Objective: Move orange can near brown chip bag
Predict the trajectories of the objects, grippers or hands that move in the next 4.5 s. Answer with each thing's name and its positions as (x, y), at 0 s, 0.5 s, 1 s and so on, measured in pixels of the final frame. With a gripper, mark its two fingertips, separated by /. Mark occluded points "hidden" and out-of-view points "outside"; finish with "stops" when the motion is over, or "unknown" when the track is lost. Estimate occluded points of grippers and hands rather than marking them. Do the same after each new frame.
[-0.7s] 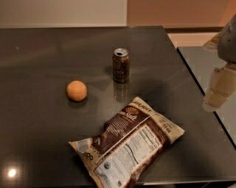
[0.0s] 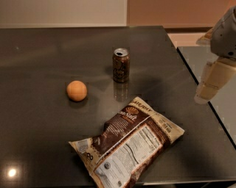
orange soda can: (121, 65) (121, 65) (121, 65) (121, 65) (121, 65) (121, 65) (121, 65) (121, 65) (121, 68) (123, 75)
robot gripper: (200, 101)/(197, 43) (177, 89)/(179, 39) (160, 82)/(163, 38) (144, 77)/(149, 38) (130, 73)/(136, 40) (124, 73)/(130, 42) (120, 71)/(124, 50) (118, 71)/(120, 58) (120, 73)/(121, 60) (124, 81)/(124, 67)

